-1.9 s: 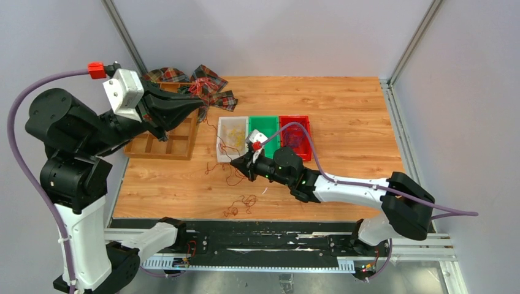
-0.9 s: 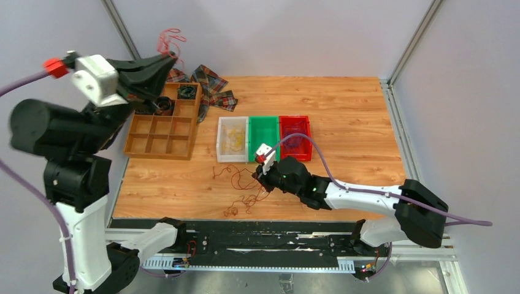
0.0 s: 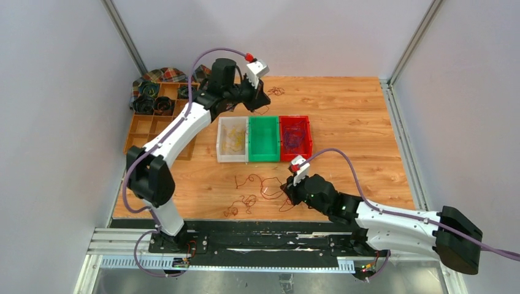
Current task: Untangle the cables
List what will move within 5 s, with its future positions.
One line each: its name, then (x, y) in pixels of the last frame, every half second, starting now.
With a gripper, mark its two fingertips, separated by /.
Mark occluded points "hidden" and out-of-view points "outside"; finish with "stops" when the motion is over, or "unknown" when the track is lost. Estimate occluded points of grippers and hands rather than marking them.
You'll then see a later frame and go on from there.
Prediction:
red cable: (271, 97) (273, 114) (268, 129) (263, 144) stops
long red cable: (265, 188) (277, 183) (280, 182) (283, 182) (285, 180) (284, 156) (269, 90) (256, 80) (256, 78) (263, 69) (270, 77)
robot's left gripper: (271, 102)/(271, 102) (276, 113)/(276, 113) (265, 132)/(265, 132) (261, 139)/(261, 139) (258, 134)/(269, 150) (257, 112)/(265, 133) (229, 118)/(239, 138) (216, 134)/(227, 156) (209, 135)/(221, 159) stops
robot's right gripper: (281, 186)/(281, 186) (294, 172)/(295, 172) (300, 166)/(300, 166) (301, 164)/(302, 164) (303, 161)/(303, 161) (293, 132)/(293, 131) (266, 71)/(266, 71) (253, 55)/(254, 55) (255, 61)/(256, 61) (262, 56)/(263, 56) (269, 49)/(269, 49)

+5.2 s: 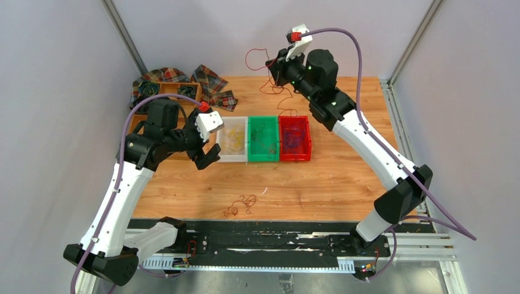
long red cable: (272, 81) (268, 73) (268, 75) (263, 87) (260, 105) (258, 129) (259, 139) stops
robot's right gripper: (267, 62)/(267, 62) (263, 54)/(263, 54) (265, 48)/(266, 48) (260, 70)/(261, 70) (254, 91)/(254, 90) (255, 119)/(255, 119) (261, 132)/(266, 131) (257, 121)/(267, 118) (230, 132)/(238, 126) (238, 126)/(239, 124) (240, 132)/(248, 126)

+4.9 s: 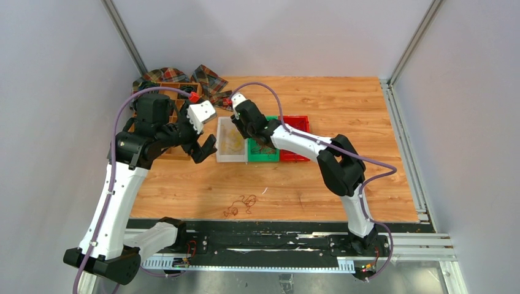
robot's left gripper: (202, 126)/(217, 149) (201, 126)/(216, 148) (199, 126)/(214, 149) (199, 125)/(214, 148) (200, 124)/(215, 147) (199, 128)/(215, 150) (199, 133)/(215, 154) (198, 133)/(214, 153) (198, 136)/(214, 157) (198, 149)/(211, 170) (195, 146)/(208, 169)
robot's right gripper: (242, 129)/(247, 125) (240, 129)/(248, 123) (233, 137)/(239, 132) (240, 132)/(240, 132) (254, 125)/(254, 124) (259, 135)/(260, 135) (253, 122)/(266, 116) (263, 136)/(277, 129) (261, 153)/(264, 151) (261, 145)/(263, 144) (252, 188)/(261, 174)

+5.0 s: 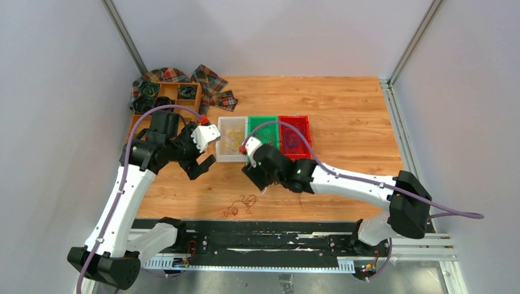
short red cable: (241, 205) (238, 207) (238, 206) (238, 206) (237, 206) (231, 196) (225, 186) (220, 178) (217, 176) (216, 174) (223, 165)
robot's left gripper: (196, 147)/(208, 169) (195, 146)/(208, 168) (199, 149)/(211, 171) (200, 149)/(211, 171) (199, 149)/(211, 171) (203, 151)/(214, 174) (217, 157)/(224, 178) (222, 164)/(225, 173) (223, 169)/(223, 169) (222, 167)/(222, 167) (223, 164)/(223, 165)
robot's right gripper: (253, 179)/(264, 166) (248, 206)/(251, 198) (247, 182)/(247, 181) (250, 199)/(253, 192) (251, 197)/(252, 196) (244, 180)/(244, 180) (232, 170)/(232, 170) (226, 167)/(227, 167) (227, 167)/(228, 165) (222, 162)/(225, 158) (229, 153)/(230, 152)

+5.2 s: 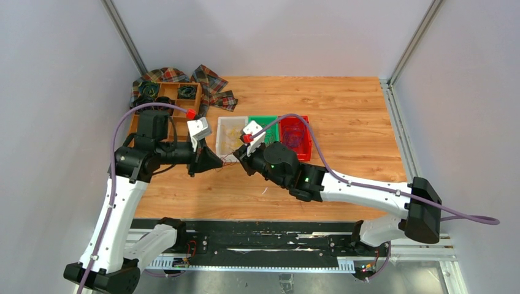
short red cable: (226, 161) (227, 161) (229, 169) (230, 170) (224, 166) (220, 161) (241, 134) (259, 135) (262, 138) stops
robot's left gripper: (223, 164)/(223, 164) (225, 164)/(225, 164) (223, 159)/(223, 159) (222, 154)/(222, 154) (225, 150)/(225, 150) (224, 151)/(224, 151) (204, 131)/(219, 152) (183, 126)/(204, 145) (176, 125)/(199, 143) (172, 127)/(195, 143) (170, 132)/(193, 147)
robot's right gripper: (234, 152)/(235, 150) (228, 150)/(234, 145) (260, 158)/(270, 152) (259, 154)/(273, 143) (226, 160)/(234, 143) (226, 154)/(226, 154) (246, 126)/(246, 126) (260, 121)/(261, 121) (266, 134)/(267, 133) (262, 123)/(273, 114) (270, 133)/(284, 124)

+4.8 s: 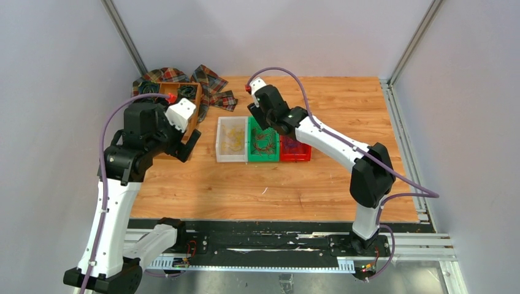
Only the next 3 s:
robot's left gripper: (169, 128)/(193, 144) (175, 144)/(196, 158) (183, 151)/(204, 158) (181, 142)/(202, 146) (186, 146)/(207, 149) (180, 139)/(202, 141) (180, 139)/(202, 141)
robot's right gripper: (263, 118)/(273, 111) (313, 122)/(332, 120) (372, 154)/(391, 164) (361, 154)/(380, 161) (350, 147)/(370, 150) stops

